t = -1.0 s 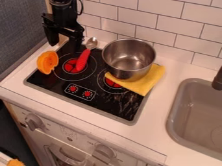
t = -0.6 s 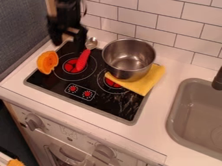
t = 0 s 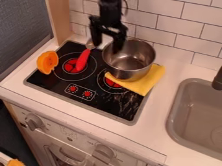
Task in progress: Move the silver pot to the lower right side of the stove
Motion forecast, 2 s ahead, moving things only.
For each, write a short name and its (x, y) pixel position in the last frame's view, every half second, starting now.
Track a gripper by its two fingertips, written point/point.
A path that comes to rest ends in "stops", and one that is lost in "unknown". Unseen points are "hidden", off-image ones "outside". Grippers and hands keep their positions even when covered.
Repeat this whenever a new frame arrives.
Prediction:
silver pot: (129, 60) (128, 59) (121, 54) (113, 70) (105, 86)
black robot gripper: (97, 45)/(117, 52) (101, 54)/(109, 58) (96, 41)/(100, 43) (88, 57)/(92, 59) (81, 73)/(84, 76)

